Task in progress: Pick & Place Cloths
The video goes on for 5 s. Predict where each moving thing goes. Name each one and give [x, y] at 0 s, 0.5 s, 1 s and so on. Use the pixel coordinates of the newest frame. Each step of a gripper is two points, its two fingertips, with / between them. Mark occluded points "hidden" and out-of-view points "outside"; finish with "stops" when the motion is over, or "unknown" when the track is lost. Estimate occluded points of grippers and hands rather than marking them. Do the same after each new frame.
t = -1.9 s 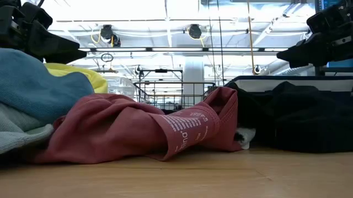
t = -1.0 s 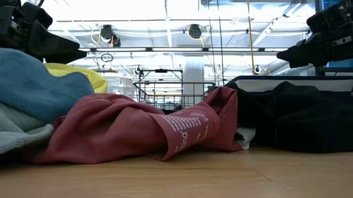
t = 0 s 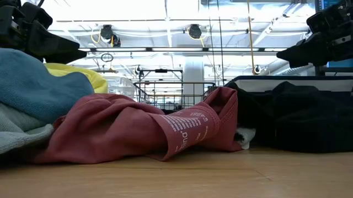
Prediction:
light gray cloth: [221, 131] [221, 131] [221, 131] [221, 131] [221, 131] [221, 131] [221, 131] [221, 131] [221, 131] [215, 121] [185, 74]
long black sock: [231, 115] [231, 115] [231, 115] [231, 115] [231, 115] [231, 115] [231, 115] [231, 115] [231, 115] [229, 114] [224, 105]
robot's left gripper: [85, 53]/[78, 46] [85, 53]/[78, 46] [85, 52]/[78, 45] [85, 52]/[78, 45] [85, 52]/[78, 44] [86, 46]/[78, 38] stops
robot's right gripper: [279, 56]/[278, 56] [279, 55]/[278, 55] [277, 46]/[277, 46] [276, 40]/[276, 40] [273, 12]/[273, 12] outside [197, 41]/[196, 41] [202, 94]/[192, 88] [202, 126]/[193, 118] [199, 126]/[193, 121] [187, 85]/[187, 85]

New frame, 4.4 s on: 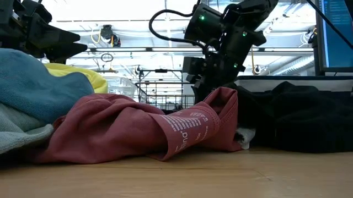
light gray cloth: [221, 131] [191, 83] [161, 36] [172, 20] [173, 21] [174, 23] [172, 30] [173, 27] [169, 30] [166, 32] [166, 34]
long black sock: [231, 115] [225, 107] [220, 98] [218, 114] stops
robot's left gripper: [86, 46]/[78, 38] [86, 46]/[78, 37] [84, 23]/[75, 11] [85, 5]/outside outside outside [179, 10]/[187, 0] [181, 12]/[181, 12] [173, 15]/[174, 15] [171, 20]/[171, 21] [173, 21]/[173, 21]
robot's right gripper: [200, 126]/[194, 122] [190, 101]/[190, 101] outside outside outside outside outside outside outside outside [248, 4]/[228, 12]

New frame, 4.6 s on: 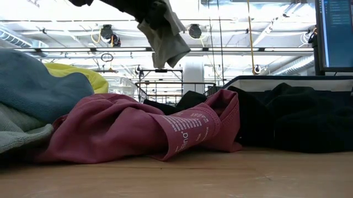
light gray cloth: [165, 32] [167, 35] [168, 37] [169, 40] [174, 44] [175, 61] [177, 79] [176, 84] [175, 91] [174, 99] [178, 108]
robot's left gripper: [170, 21]/[170, 21] [174, 20]/[174, 20] [173, 25]/[173, 25] [170, 29]/[170, 29] [175, 33]/[175, 33] [178, 57]/[178, 57] [180, 83]/[181, 83] [178, 87]/[179, 87] [174, 93]/[175, 93] [177, 105]/[179, 105] [168, 100]/[176, 100]
robot's right gripper: outside [254, 15]/[235, 22] [296, 24]/[265, 39] [302, 25]/[270, 41] [302, 25]/[270, 41] [302, 25]/[270, 41] [300, 23]/[270, 40] [300, 23]/[270, 40] [300, 23]/[270, 40] [303, 19]/[272, 38] [304, 12]/[272, 34]

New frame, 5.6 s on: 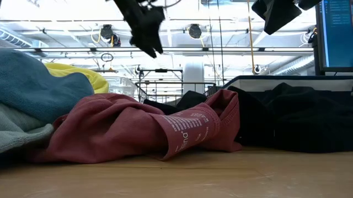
red cloth with white print: [143, 128] [143, 128] [143, 128] [143, 128] [143, 128] [142, 128] [141, 130] [141, 104] [140, 64] [137, 3] [181, 60]
long black sock: [218, 114] [218, 114] [218, 114] [218, 114] [218, 114] [218, 115] [218, 116] [218, 105] [212, 89] [196, 67] [207, 91]
robot's left gripper: [154, 56]/[160, 52] [134, 44]/[134, 39] [130, 40]/[129, 34] [106, 45]/[102, 35] [99, 34]/[92, 22] stops
robot's right gripper: [302, 9]/[270, 32] [300, 4]/[267, 28] outside/[262, 19] outside [246, 47]/[213, 60] [229, 99]/[195, 97] [215, 148]/[193, 136] [200, 112]/[198, 112] outside outside [210, 6]/[209, 6]

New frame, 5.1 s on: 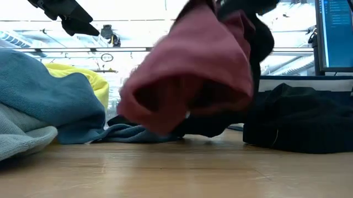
red cloth with white print: [190, 71] [223, 115] [224, 116] [219, 119] [211, 116] [195, 69] [180, 4] [181, 1] [173, 5] [171, 22] [172, 35]
long black sock: [210, 96] [203, 120] stops
robot's left gripper: [99, 34]/[92, 21] [99, 34]/[92, 21] [100, 31]/[94, 18] [102, 29]/[95, 16] [102, 29]/[95, 16] [102, 29]/[95, 16] [102, 28]/[94, 16] [90, 29]/[80, 15] [80, 23]/[65, 9] stops
robot's right gripper: [214, 19]/[213, 19] [247, 52]/[235, 58] [277, 32]/[249, 46] [254, 57]/[222, 63] [222, 86]/[209, 85] [191, 8]/[190, 8] outside outside outside [175, 8]/[175, 8] [176, 15]/[176, 15]

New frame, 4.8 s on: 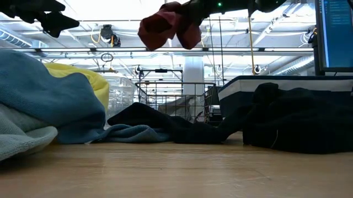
red cloth with white print: [170, 28] [175, 46] [177, 70] [178, 93] [181, 105] [186, 108] stops
robot's right gripper: [175, 9]/[175, 9] [178, 30]/[178, 30] [176, 63]/[176, 63] [174, 83]/[174, 83] [173, 88]/[174, 88] [178, 91]/[180, 89] [182, 51]/[183, 52] [202, 18]/[192, 23] [255, 25]/[232, 34] [317, 52]/[288, 62] [330, 80]/[309, 86]

